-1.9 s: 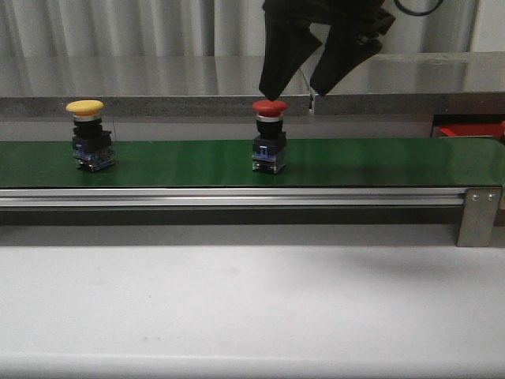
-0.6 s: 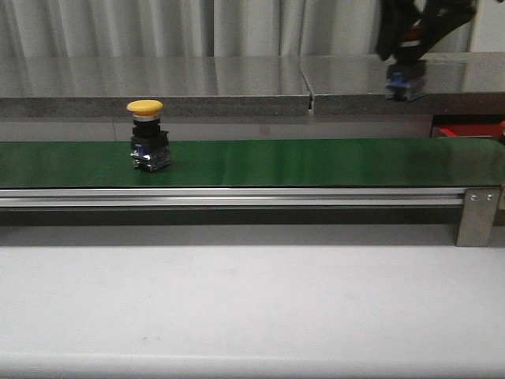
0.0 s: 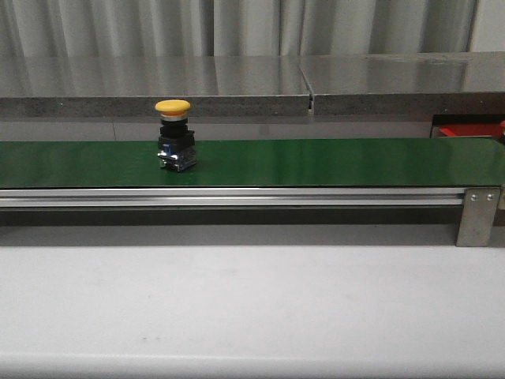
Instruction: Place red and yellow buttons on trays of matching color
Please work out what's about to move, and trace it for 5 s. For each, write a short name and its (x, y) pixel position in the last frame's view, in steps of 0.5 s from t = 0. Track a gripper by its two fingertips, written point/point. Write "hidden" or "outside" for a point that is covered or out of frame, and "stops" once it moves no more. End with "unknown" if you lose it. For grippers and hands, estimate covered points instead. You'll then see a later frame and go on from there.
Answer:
yellow push button: (175, 136) (198, 136) (221, 135) (244, 135) (266, 135) (288, 135) (312, 134) (335, 134) (360, 134) (383, 133) (401, 131)
robot's right gripper: outside outside outside outside outside outside outside outside (439, 42)/(490, 44) (406, 87)/(454, 91) (390, 115)/(424, 116)

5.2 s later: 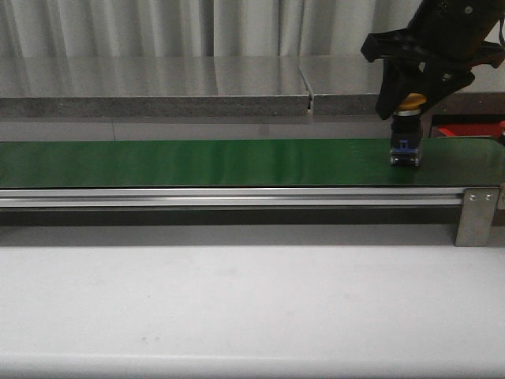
yellow push button: (408, 130) (478, 87) hidden hidden hidden hidden hidden hidden hidden hidden hidden
robot's right gripper: (393, 112)/(420, 114) (461, 65)/(490, 69) outside outside outside outside outside outside outside outside outside

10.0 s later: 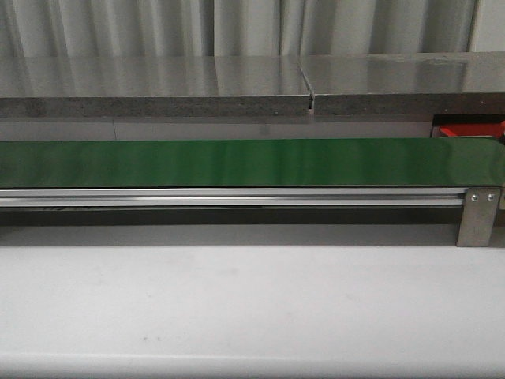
red push button with yellow tab: hidden hidden hidden hidden hidden (24, 137) (43, 137) (65, 137) (88, 137) (111, 137) (134, 137)

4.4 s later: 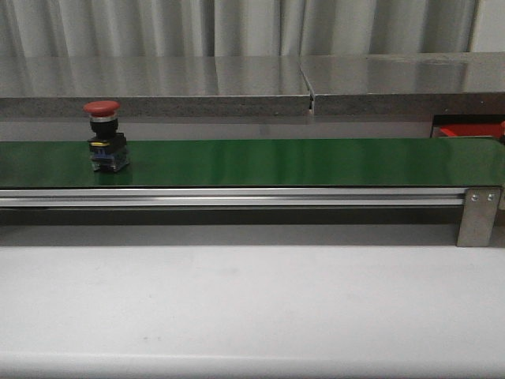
red push button with yellow tab: (107, 137) (129, 137) (152, 137) (175, 136) (198, 136) (222, 136) (244, 135) (263, 135) (276, 133) (352, 82) (451, 35)
yellow push button: hidden hidden hidden (4, 146) (15, 137) (35, 135) (56, 135) (76, 134) (98, 134) (119, 134) (142, 134)
robot's right gripper: outside outside outside outside outside (348, 13)/(397, 17) (292, 52)/(337, 55) (254, 103)/(295, 104) (262, 112)/(286, 112) (328, 40)/(353, 42) (496, 14)/outside

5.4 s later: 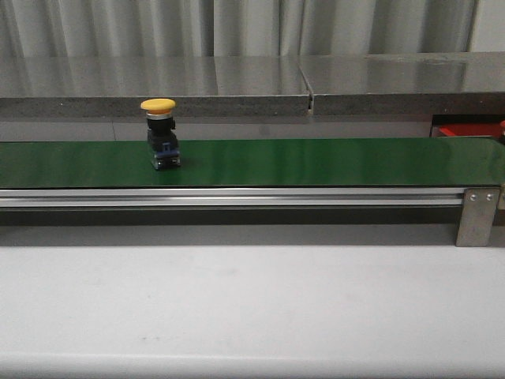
yellow push button: (162, 133) (185, 133) (207, 133) (228, 133) (250, 133) (273, 133) (297, 133) (320, 133) (342, 133) (352, 125) (416, 104)
robot's right gripper: outside outside outside outside outside outside (483, 45)/outside (391, 80)/(433, 79) (354, 117)/(390, 116) (356, 118)/(377, 117) (396, 86)/(421, 87)

